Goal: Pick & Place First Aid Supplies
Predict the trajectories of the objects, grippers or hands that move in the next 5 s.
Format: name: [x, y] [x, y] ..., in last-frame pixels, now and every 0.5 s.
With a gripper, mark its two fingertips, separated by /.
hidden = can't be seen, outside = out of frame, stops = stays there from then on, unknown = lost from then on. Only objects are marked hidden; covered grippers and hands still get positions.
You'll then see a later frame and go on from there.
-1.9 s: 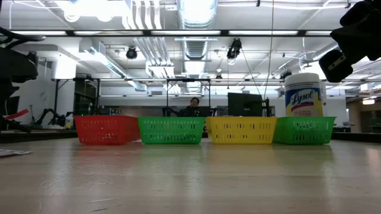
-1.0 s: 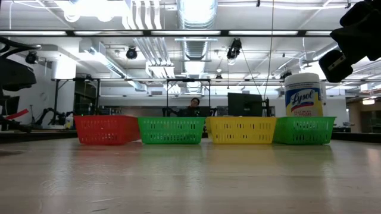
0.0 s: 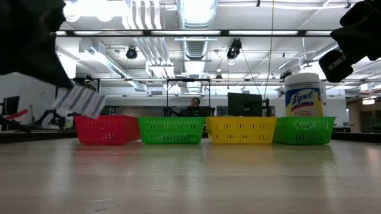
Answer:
white and blue bandage packet: [80, 101] [130, 37] [155, 57] [173, 77] [177, 100] [177, 117] hidden hidden hidden hidden hidden
robot's left gripper: [71, 82]/[71, 82] [113, 26]/[113, 26] [141, 42]/[141, 42] [164, 65]/[164, 65] [169, 84]/[169, 84] [169, 110]/[169, 110] [170, 112]/[170, 112] [170, 113]/[170, 113] [168, 109]/[175, 105] [171, 74]/[175, 61] [107, 73]/[115, 54]

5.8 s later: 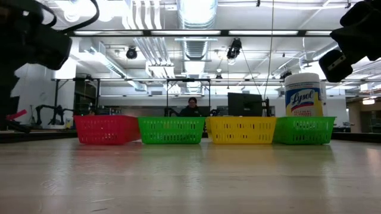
robot's left gripper: [3, 118]/[9, 108] outside outside outside outside outside outside outside outside outside outside

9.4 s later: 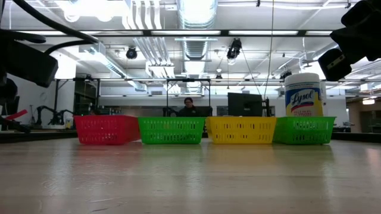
white and blue bandage packet: hidden hidden [1, 144] [13, 126] [17, 136] [16, 145] [14, 150] stops
white and blue bandage packet: hidden hidden hidden [8, 134] [11, 147] [11, 152] stops
robot's left gripper: outside outside outside [20, 102]/[20, 102] [30, 123]/[30, 123] [30, 131]/[30, 131] [28, 134]/[28, 135] [22, 135]/[22, 136] [25, 129]/[26, 130] [28, 133]/[29, 135] [25, 125]/[26, 126]

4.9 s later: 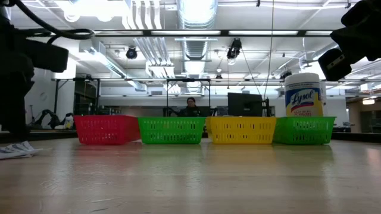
white and blue bandage packet: [14, 150] [14, 150] [14, 150] [14, 151] [17, 148] [20, 144] [73, 94] [131, 45] [173, 67] [177, 96] [179, 113]
robot's left gripper: [25, 129]/[26, 130] [30, 127]/[30, 126] [22, 136]/[22, 135] [29, 140]/[30, 138] [34, 146]/[35, 145] [35, 133]/[35, 133] [83, 82]/[83, 82] [127, 36]/[127, 36] [168, 53]/[168, 53] [182, 78]/[182, 78] [171, 102]/[171, 102]

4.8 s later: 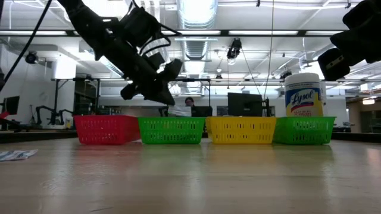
robot's left gripper: [174, 98]/[174, 98] [169, 108]/[169, 108] [166, 112]/[166, 112] [164, 114]/[164, 114] [160, 117]/[163, 116] [174, 78]/[180, 72] [147, 41]/[153, 25] [57, 55]/[71, 39] [27, 103]/[38, 95] [31, 112]/[20, 109] [47, 120]/[33, 121]

